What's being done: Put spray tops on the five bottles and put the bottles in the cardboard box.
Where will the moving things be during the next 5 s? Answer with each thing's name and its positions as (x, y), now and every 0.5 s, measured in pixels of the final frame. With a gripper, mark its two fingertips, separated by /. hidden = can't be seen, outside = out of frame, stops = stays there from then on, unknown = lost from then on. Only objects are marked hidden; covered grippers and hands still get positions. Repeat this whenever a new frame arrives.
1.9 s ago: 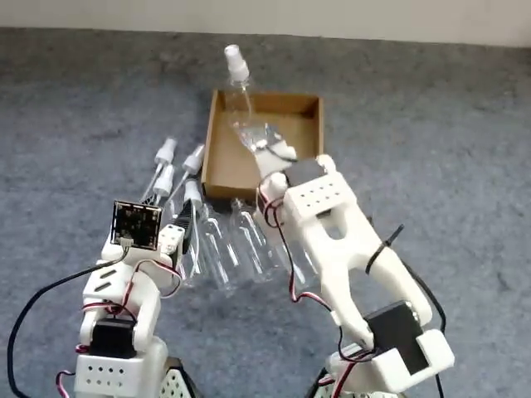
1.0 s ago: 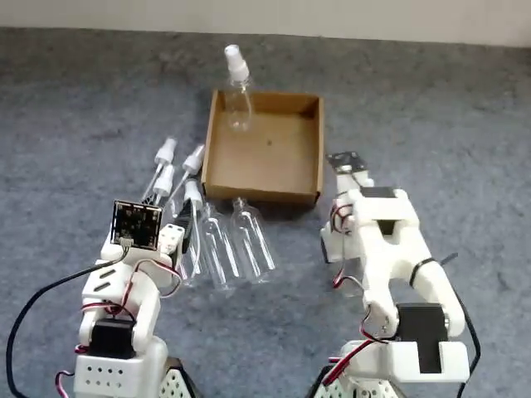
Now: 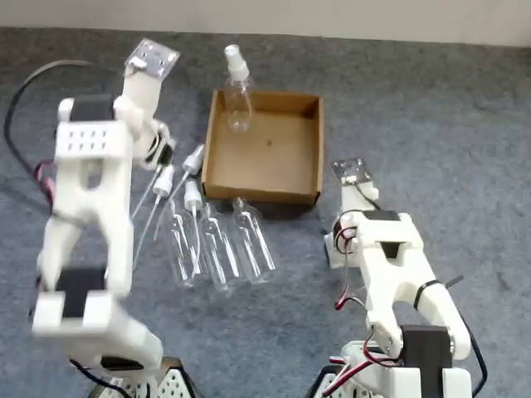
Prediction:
left gripper: (166, 161)/(133, 152) (162, 154)/(143, 150) (142, 163)/(128, 160) (122, 190)/(112, 187) (124, 254)/(114, 251) (139, 288)/(129, 284) stops
right gripper: (330, 265)/(354, 261) (330, 265)/(354, 261) (330, 265)/(354, 261) (330, 265)/(354, 261) (330, 268)/(358, 262) (334, 262)/(369, 255) (331, 255)/(370, 248) (327, 255)/(366, 247) (327, 257)/(362, 247) (327, 258)/(359, 248) (325, 247)/(358, 236)

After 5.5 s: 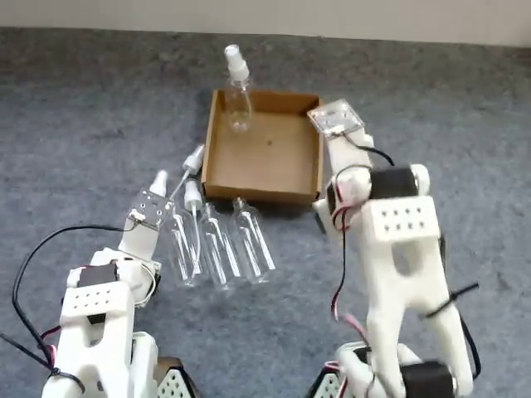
white spray top: hidden (101, 199) (114, 143) (132, 161) (143, 166) (157, 167) (189, 190) (207, 207) (215, 200) (223, 185) (243, 143)
clear plastic bottle: hidden (253, 227) (233, 246) (234, 259) (234, 267) (234, 267) (236, 258) (238, 245) (239, 237) (243, 220) (254, 180)
left gripper: (140, 289)/(130, 286) (113, 163)/(95, 163) (117, 109)/(93, 119) (138, 129)/(115, 138) (151, 136)/(128, 144) (167, 139)/(144, 146) (201, 167)/(177, 170) (220, 188)/(195, 187) (226, 193)/(199, 191) (211, 187)/(180, 184) (226, 202)/(196, 192)
right gripper: (324, 232)/(358, 222) (230, 232)/(265, 210) (207, 250)/(245, 227) (204, 266)/(243, 241) (202, 276)/(242, 249) (202, 277)/(242, 249) (205, 264)/(246, 239) (212, 249)/(251, 226) (217, 240)/(248, 210) (217, 221)/(249, 190) (229, 172)/(267, 152)

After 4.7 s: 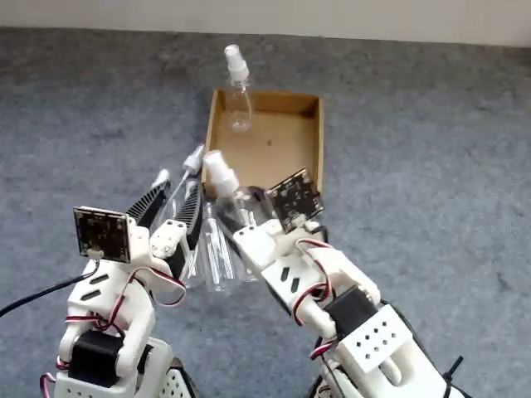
white spray top: (226, 182) (254, 118) (239, 132) (229, 137) (220, 140) (227, 142) (260, 117) (279, 79) (286, 47) (289, 61) (288, 69)
clear plastic bottle: (244, 215) (261, 158) (250, 171) (241, 176) (232, 178) (237, 180) (267, 155) (283, 116) (287, 80) (289, 94) (288, 99)
left gripper: (200, 182)/(168, 180) (243, 215)/(215, 200) (245, 220)/(205, 190) (243, 223)/(201, 187) (241, 226)/(198, 186) (241, 222)/(197, 184) (224, 205)/(181, 181) (204, 191)/(165, 179) (193, 182)/(157, 177) stops
right gripper: (216, 216)/(251, 187) (237, 143)/(277, 129) (225, 159)/(263, 144) (214, 164)/(253, 148) (204, 166)/(244, 149) (210, 168)/(249, 151) (241, 143)/(282, 127) (260, 103)/(300, 91) (269, 65)/(304, 60) (271, 75)/(305, 70) (270, 81)/(304, 77)

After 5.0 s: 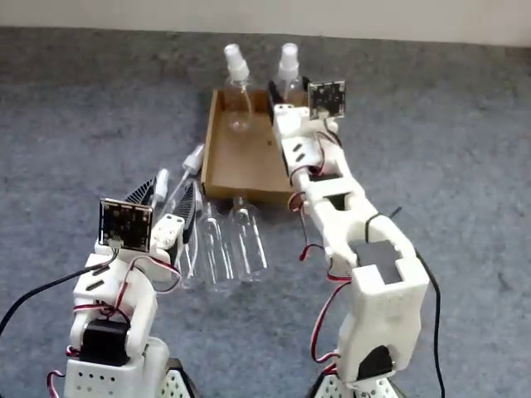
white spray top: (288, 69) (288, 69) (288, 73) (292, 76) (297, 77) (299, 79) (299, 81) stops
clear plastic bottle: (288, 99) (288, 100) (288, 103) (290, 106) (293, 107) (294, 108) stops
left gripper: (193, 182)/(157, 177) (194, 182)/(157, 177) (194, 182)/(157, 177) (194, 182)/(158, 177) (194, 182)/(158, 177) (194, 182)/(158, 177) (194, 182)/(158, 177) (184, 186)/(148, 183) (166, 192)/(132, 193) (149, 198)/(115, 203) (156, 253)/(129, 255)
right gripper: (270, 81)/(304, 77) (270, 81)/(304, 78) (270, 84)/(304, 81) (275, 87)/(311, 85) (279, 86)/(318, 86) (281, 83)/(320, 84) (285, 64)/(323, 66) (296, 83)/(328, 85) (310, 134)/(331, 135) (325, 184)/(335, 185) (342, 256)/(351, 256)

